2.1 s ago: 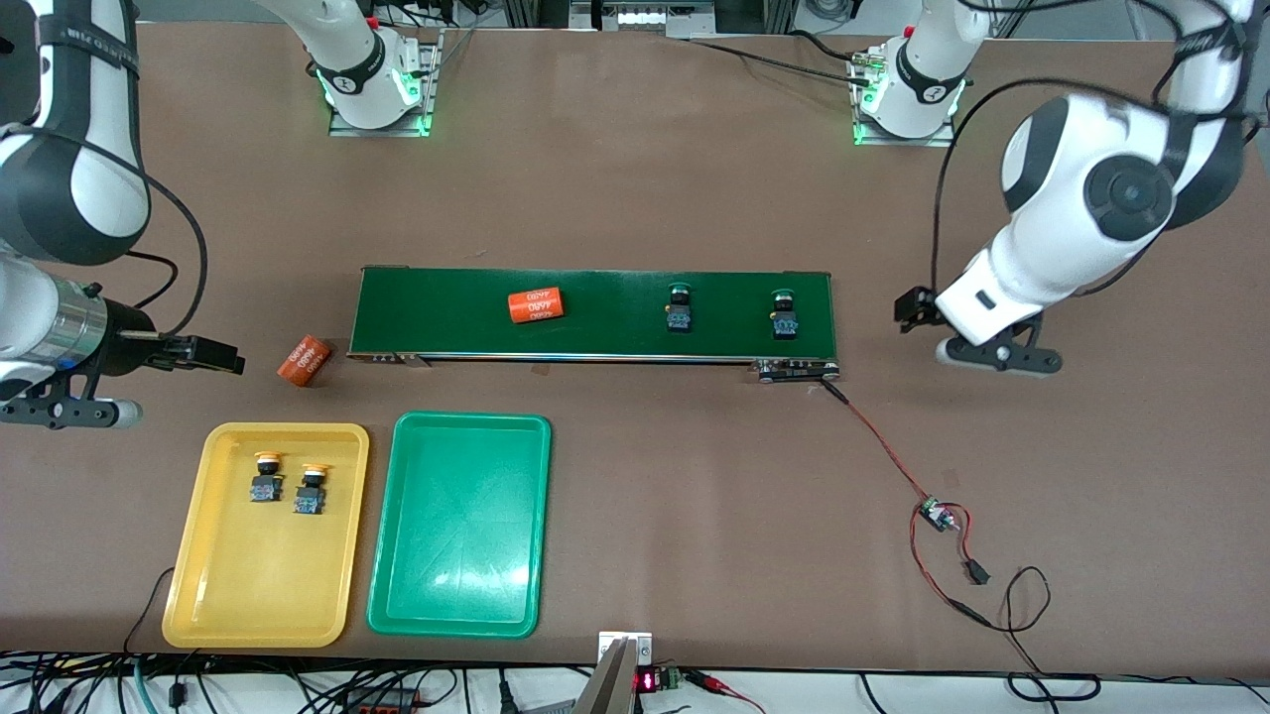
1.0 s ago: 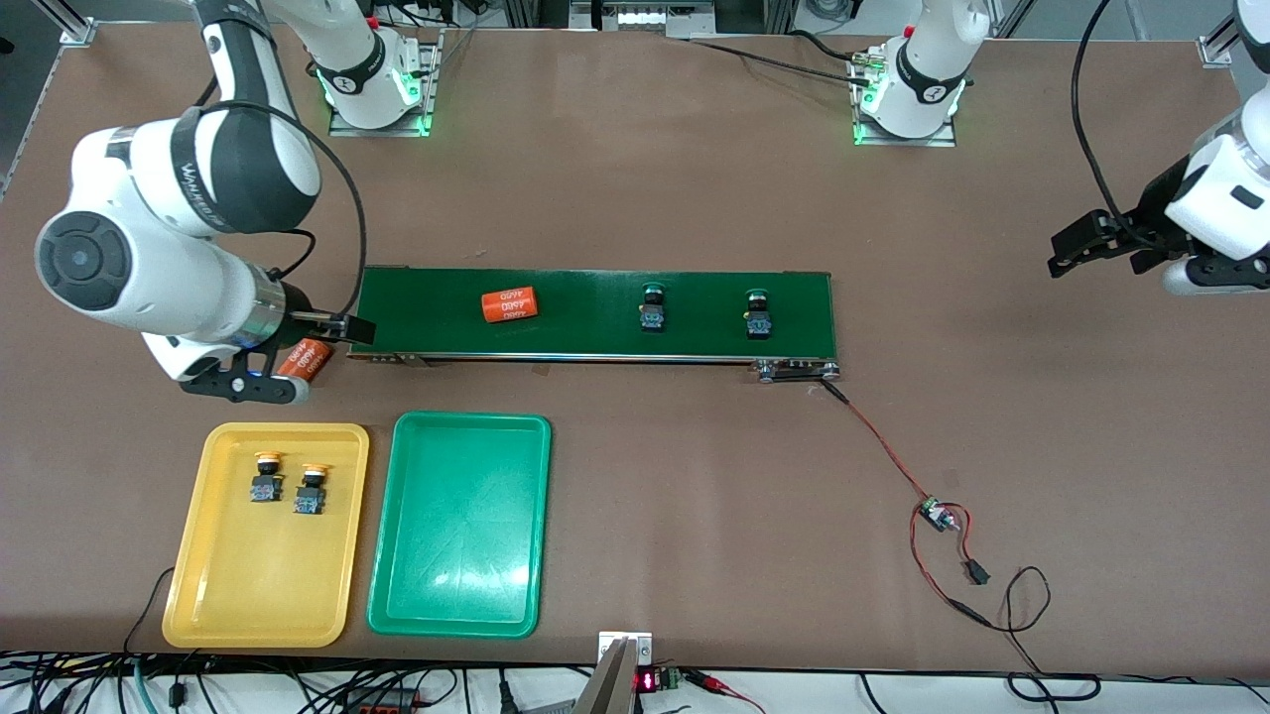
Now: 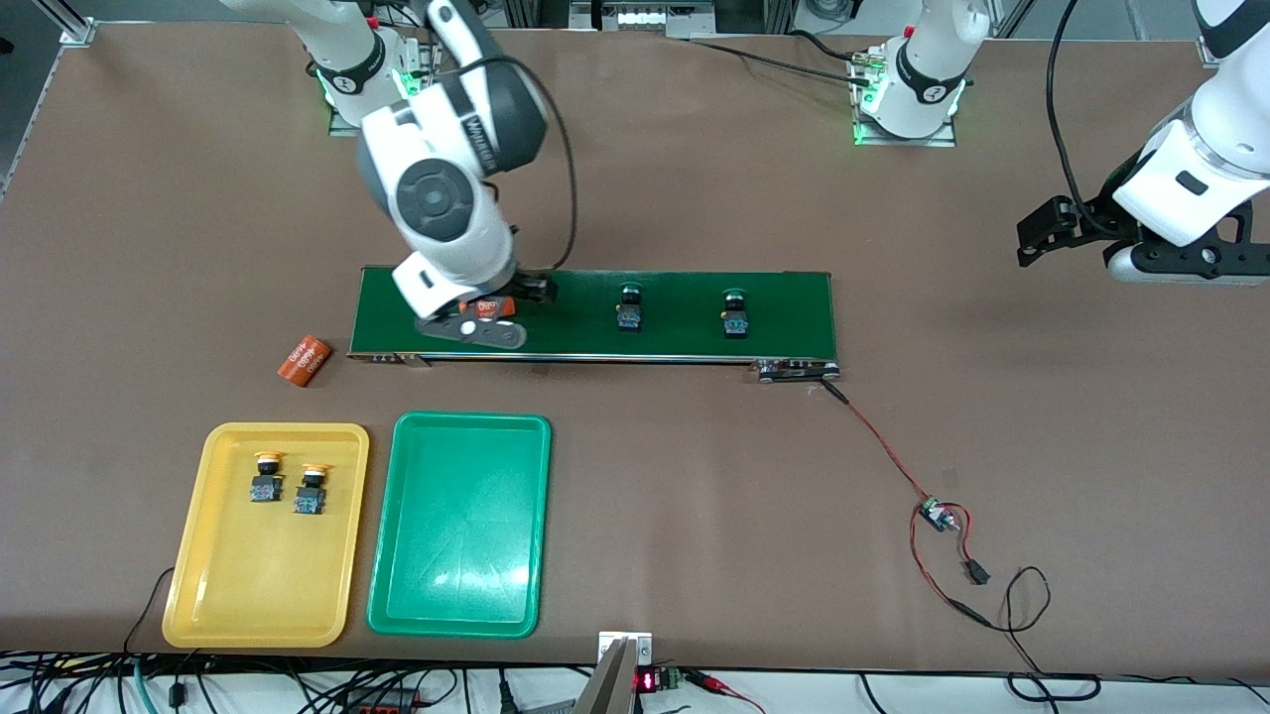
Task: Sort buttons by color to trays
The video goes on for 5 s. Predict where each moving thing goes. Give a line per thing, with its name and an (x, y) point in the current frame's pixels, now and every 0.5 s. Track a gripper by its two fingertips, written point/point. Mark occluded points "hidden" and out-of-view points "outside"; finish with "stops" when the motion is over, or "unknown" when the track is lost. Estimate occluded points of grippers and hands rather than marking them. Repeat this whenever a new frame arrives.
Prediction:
orange cylinder: (486, 305) (474, 305) (460, 303) (448, 303) (436, 303) (429, 303) hidden (393, 303) (385, 303) (377, 301) hidden
green-capped push button: (629, 309) (617, 309) (603, 309) (595, 309) hidden hidden (435, 426) (432, 468) (436, 491) stops
green-capped push button: (734, 315) (723, 315) (710, 315) (698, 315) (684, 314) (672, 313) (660, 313) (647, 313) (635, 313) (622, 313) (610, 313)
robot's right gripper: (473, 290)/(534, 301) (526, 290)/(584, 298) (549, 305)/(604, 310) (557, 311)/(611, 315) (578, 320)/(601, 322) (549, 348)/(573, 352) (436, 426)/(461, 430) (408, 486)/(433, 489) (424, 506)/(448, 506) (403, 493)/(460, 494) (435, 430)/(493, 437)

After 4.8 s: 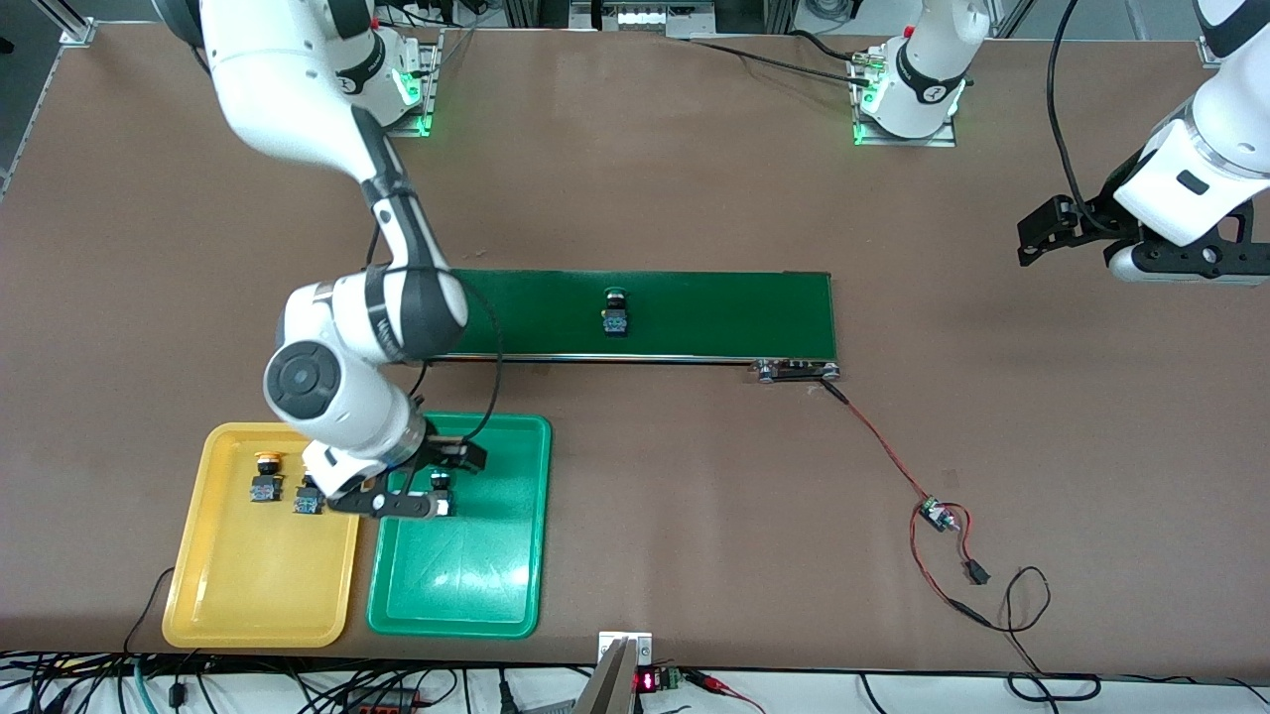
orange cylinder: hidden hidden hidden (302, 303) (303, 285) (304, 274) (304, 266) stops
green-capped push button: (615, 313) (603, 313) (588, 313) (575, 313) (561, 312) (544, 327) (524, 350) (503, 394) (489, 451) (487, 470) (486, 472)
robot's right gripper: (413, 462)/(472, 467) (450, 386)/(506, 393) (508, 308)/(564, 315) (519, 293)/(575, 298) (521, 299)/(575, 304) (530, 316)/(564, 319) (530, 334)/(554, 337) (471, 412)/(495, 416) (474, 463)/(498, 462) (473, 480)/(497, 478) (450, 479)/(506, 472)

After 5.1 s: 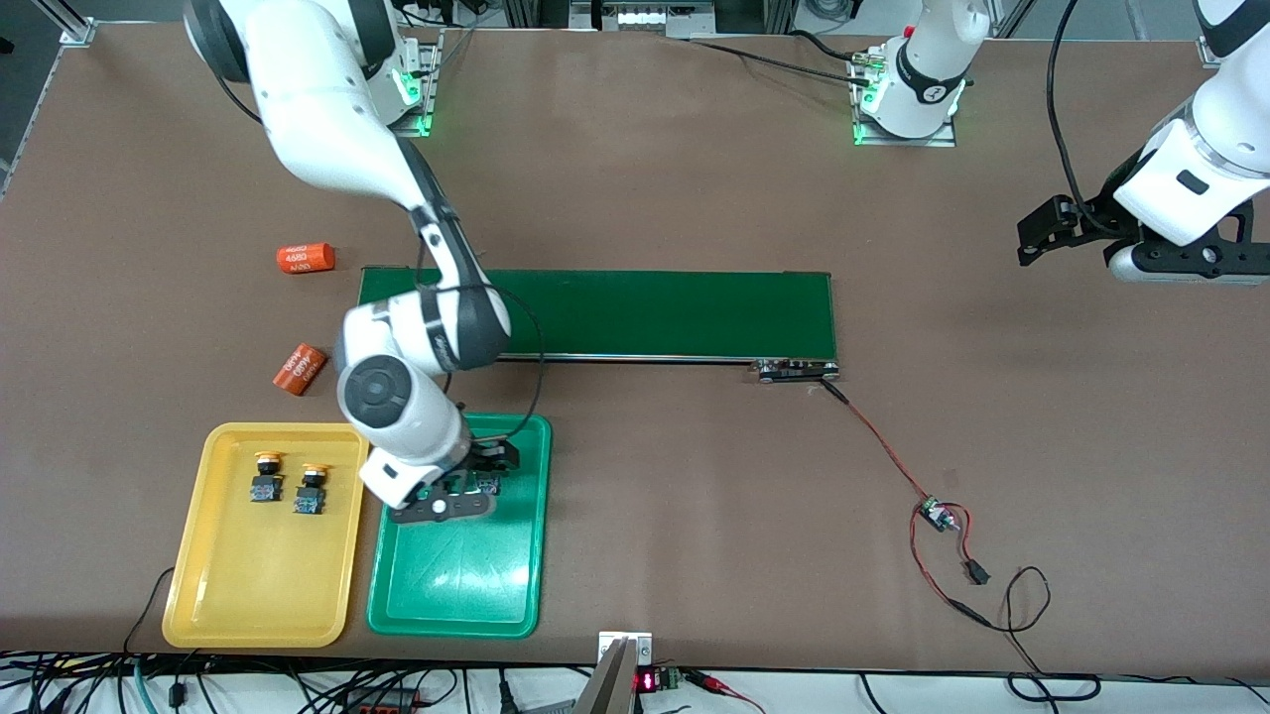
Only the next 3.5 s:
robot's right gripper: (442, 478)/(501, 471) (357, 447)/(425, 445) (203, 406)/(280, 414) outside/(78, 345) (3, 269)/(78, 282) (10, 259)/(91, 270) (20, 227)/(100, 237) (12, 211)/(94, 221)

